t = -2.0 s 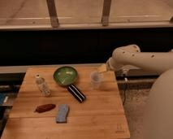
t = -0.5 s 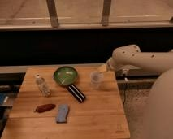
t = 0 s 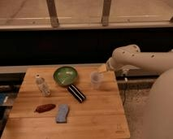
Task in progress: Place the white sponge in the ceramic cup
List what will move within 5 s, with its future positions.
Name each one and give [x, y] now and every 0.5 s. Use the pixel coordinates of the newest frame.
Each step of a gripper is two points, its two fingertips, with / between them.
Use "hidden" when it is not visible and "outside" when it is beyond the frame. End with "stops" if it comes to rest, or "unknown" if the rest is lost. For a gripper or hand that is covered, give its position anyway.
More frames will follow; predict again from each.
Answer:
robot's right gripper: [98, 73]/[114, 69] [97, 77]/[114, 70] [91, 83]/[107, 75] [80, 87]/[95, 77] [74, 89]/[89, 79] [70, 96]/[84, 84] [65, 104]/[79, 91] [60, 110]/[74, 97] [58, 113]/[71, 99] stops

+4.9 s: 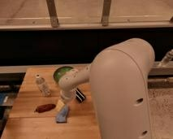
blue-gray sponge: [62, 114] [62, 114] [63, 114] [63, 114] [62, 115] [62, 114] [65, 109] [71, 96] [75, 85] [76, 82] [81, 77]
robot's right gripper: [59, 112]/[72, 99] [59, 112]/[73, 100] [63, 113]/[72, 105] [66, 111]/[67, 109] [65, 110]/[66, 109] [64, 108]/[65, 107] [66, 103]/[67, 102] [74, 90]/[75, 89] [78, 78]/[79, 78] [79, 76]/[80, 75] [79, 76]/[80, 75]

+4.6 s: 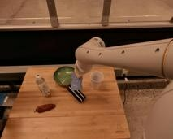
blue-gray sponge: [77, 81] [82, 75] [88, 69] [94, 67] [96, 68] [97, 70] [97, 72] stops
robot's right gripper: [79, 76]/[80, 75] [80, 75]/[81, 74] [90, 66]/[90, 65] [99, 62]/[100, 61] [99, 64]/[100, 63] [101, 66]/[102, 65] [101, 68]/[102, 67] [100, 69]/[101, 68] [99, 69]/[100, 68] [95, 70]/[104, 67] [92, 71]/[108, 66]

